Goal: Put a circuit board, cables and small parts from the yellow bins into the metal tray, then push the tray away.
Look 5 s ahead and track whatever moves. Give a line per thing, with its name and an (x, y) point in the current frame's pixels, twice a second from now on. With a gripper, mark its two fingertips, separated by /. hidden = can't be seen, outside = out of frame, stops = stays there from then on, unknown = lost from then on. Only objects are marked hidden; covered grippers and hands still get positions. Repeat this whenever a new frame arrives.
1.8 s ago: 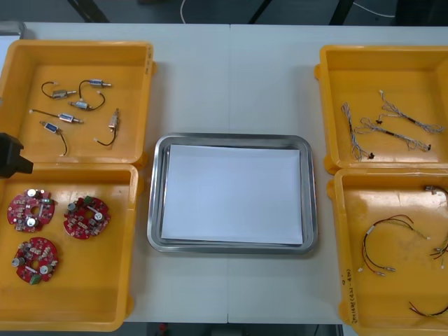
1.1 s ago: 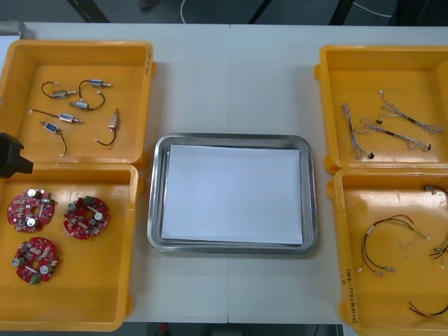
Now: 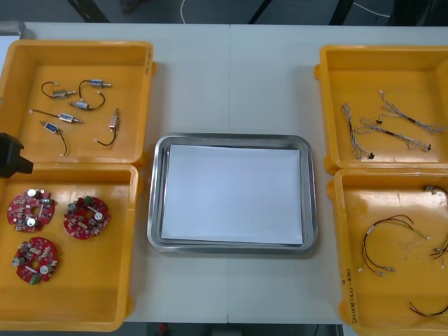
robot's left gripper: (29, 170)/(3, 171) (29, 170)/(3, 171) (29, 170)/(3, 171) (29, 170)/(3, 171) (29, 170)/(3, 171) (29, 170)/(3, 171) (29, 172)/(2, 174) (34, 188)/(7, 189) (42, 201)/(17, 202) (46, 210)/(21, 210) (49, 217)/(24, 217)

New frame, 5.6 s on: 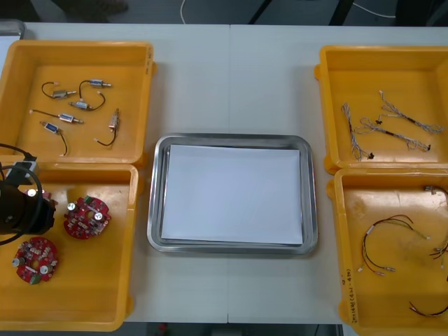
red round circuit board: (31, 210) (33, 210) (35, 209) (37, 206) (38, 200) (39, 194) (71, 155) (130, 153) (178, 179) (186, 201) (190, 212)
red, black and yellow cable: (442, 307) (442, 307) (442, 307) (442, 304) (440, 297) (439, 290) (444, 283) (447, 280) (447, 248) (447, 229) (444, 204)
robot's left gripper: (51, 223)/(26, 222) (52, 224)/(28, 224) (44, 224)/(36, 224) (44, 225)/(36, 224) (41, 222)/(34, 222) (38, 217)/(30, 216) (68, 177)/(61, 175) (126, 174)/(120, 170) (178, 209)/(172, 204) (186, 223)/(180, 219) (192, 233)/(187, 229)
robot's right gripper: outside (436, 285)/outside (436, 288)/outside (432, 285)/outside (440, 288)/outside (439, 289)/(440, 289) outside outside outside outside outside

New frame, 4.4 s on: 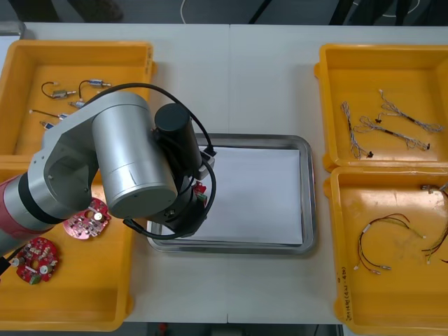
red round circuit board: (185, 199) (190, 212) stops
red, black and yellow cable: (447, 234) (445, 207) (441, 192) (438, 190) (438, 190) (428, 188) (391, 186) (355, 184) (327, 179) (303, 180) (289, 192)
robot's left gripper: (185, 221)/(179, 216) (191, 232)/(185, 228) (193, 233)/(188, 229) (200, 237)/(181, 224) (194, 227)/(174, 214) (176, 189)/(154, 179) (144, 153)/(119, 148) (106, 123)/(81, 125) (72, 122)/(46, 128) (67, 117)/(43, 126) (66, 114)/(44, 124)
robot's right gripper: outside outside outside (445, 186)/(446, 186) (445, 186)/(445, 186) (439, 186)/(440, 185) (393, 180)/(393, 179) (348, 181)/(348, 180) (337, 174)/(337, 173) (293, 170)/(293, 169) (289, 184)/(289, 183)

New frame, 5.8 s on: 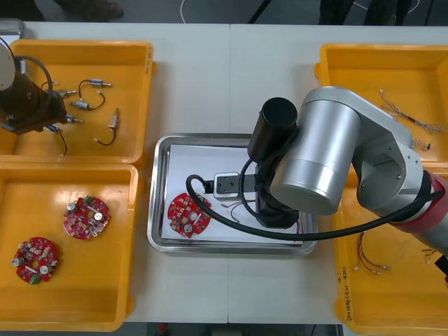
red, black and yellow cable: (266, 211) (264, 215) (263, 220) (260, 221) (257, 221) (257, 213) stops
small solenoid with black wire: (55, 133) (55, 133) (55, 133) (53, 132) (50, 130) (48, 130) (38, 123) (38, 118) (63, 114) (114, 126) (150, 144)
robot's left gripper: (65, 122)/(44, 129) (66, 128)/(46, 135) (66, 127)/(46, 133) (59, 128)/(51, 130) (58, 128)/(52, 130) (55, 133)/(49, 135) (49, 125)/(41, 127) (51, 122)/(42, 123) (75, 117)/(66, 117) (126, 126)/(119, 125) (168, 155)/(160, 153)
robot's right gripper: (265, 201)/(265, 201) (266, 204)/(265, 203) (261, 209)/(261, 208) (268, 210)/(268, 209) (270, 221)/(268, 198) (282, 214)/(281, 190) (272, 176)/(276, 150) (290, 139)/(299, 114) (338, 108)/(352, 85) (388, 90)/(409, 72) (420, 95)/(443, 81)

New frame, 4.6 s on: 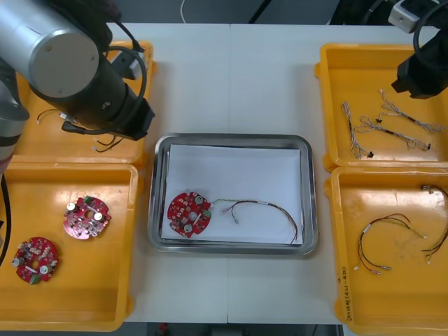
small solenoid with black wire: (125, 129) (157, 148) (173, 162) (174, 169) stops
robot's left gripper: (138, 133)/(130, 131) (174, 158)/(167, 156) (190, 166)/(183, 164) (187, 174)/(181, 172) (187, 172)/(177, 169) (195, 175)/(175, 169) (190, 165)/(168, 160) (165, 136)/(141, 135) (133, 110)/(109, 112) (102, 107)/(78, 105) (102, 107)/(81, 104)
robot's right gripper: (396, 88)/(419, 71) (421, 98)/(444, 83) (431, 98)/outside (439, 103)/outside (435, 95)/outside (427, 104)/(443, 90) (422, 113)/(438, 100) (420, 117)/(436, 105) (416, 114)/(432, 102) (409, 125)/(424, 114) (404, 131)/(419, 120)

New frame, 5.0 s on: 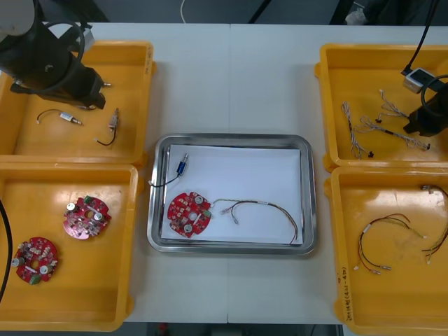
grey-white bundled cable: (408, 116) (408, 115) (409, 107) (417, 87) (427, 64) (400, 58) (347, 65) (306, 97) (268, 136) (262, 156) (256, 166)
robot's left gripper: (102, 107)/(81, 104) (100, 102)/(81, 96) (95, 91)/(76, 86) (84, 88)/(65, 81) (81, 88)/(62, 82) (78, 91)/(60, 84) (78, 92)/(60, 87) (77, 90)/(58, 84) (74, 93)/(55, 87) (74, 98)/(55, 93) (74, 97)/(61, 94)
robot's right gripper: (404, 131)/(419, 120) (412, 127)/(412, 127) (418, 116)/(418, 116) (431, 93)/(431, 93) outside (431, 59)/(431, 59) (366, 63)/(366, 63) (313, 95)/(313, 95) (281, 134)/(281, 133) (271, 154)/(271, 153) (268, 166)/(268, 166)

